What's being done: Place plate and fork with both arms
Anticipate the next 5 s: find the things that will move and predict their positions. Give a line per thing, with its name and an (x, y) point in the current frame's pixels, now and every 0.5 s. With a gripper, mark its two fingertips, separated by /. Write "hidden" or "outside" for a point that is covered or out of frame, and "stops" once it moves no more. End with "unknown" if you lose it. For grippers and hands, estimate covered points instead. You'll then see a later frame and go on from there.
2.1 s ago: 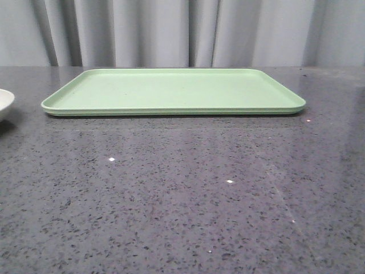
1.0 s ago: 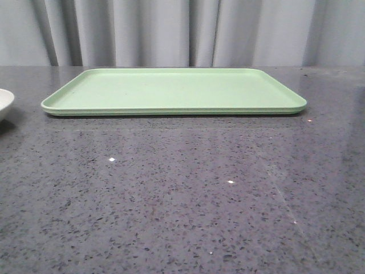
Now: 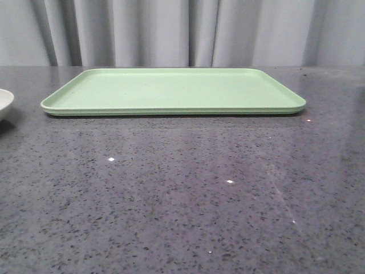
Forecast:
pale pink plate: (5, 103) (5, 103) (5, 103) (5, 103) (5, 103) (5, 103) (5, 103) (5, 103) (5, 102) (5, 99) (9, 80)

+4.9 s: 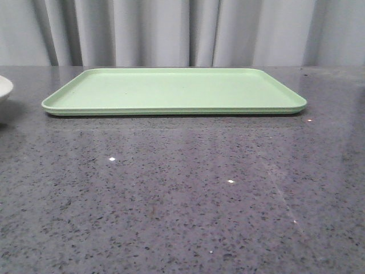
pale pink plate: (5, 88) (28, 49) (69, 25) (133, 22) (174, 49) (168, 75) (166, 81) (166, 83) (166, 86) stops
yellow fork: hidden hidden (84, 19) (157, 16) (189, 47) (183, 75) (182, 81) (182, 82) stops
light blue spoon: hidden hidden (54, 20) (131, 17) (165, 47) (160, 74) (159, 79) (160, 81) stops
robot's left gripper: outside outside outside (80, 33)/(82, 32) (123, 61)/(124, 60) (120, 84)/(122, 83) (118, 88)/(120, 87) (118, 91)/(120, 90) (117, 93)/(122, 89) (111, 96)/(129, 84) (76, 64)/(96, 53)

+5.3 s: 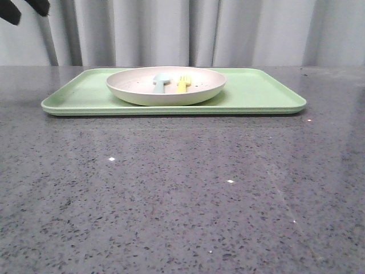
robot's left gripper: (24, 22)/(48, 14) outside stops
robot's right gripper: outside outside outside outside outside (194, 28)/(225, 30) (184, 71)/(213, 71) (182, 87)/(210, 86) (180, 88)/(209, 87) (180, 100)/(208, 98) (189, 99)/(200, 98)

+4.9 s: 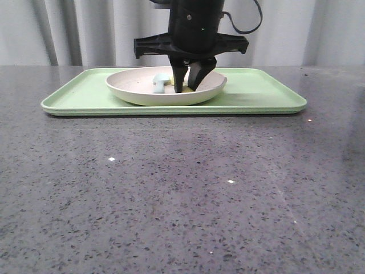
yellow fork: (183, 86) (184, 83) (189, 64) (233, 31) (252, 53) (252, 88) (253, 90) stops
robot's right gripper: (189, 99)/(200, 99) (189, 98)/(200, 98) (195, 72)/(206, 72) (240, 40)/(251, 39) (260, 70)/(271, 70) (258, 97)/(269, 97) (258, 100)/(269, 99) (256, 91)/(274, 90) (303, 10)/(324, 7) outside outside

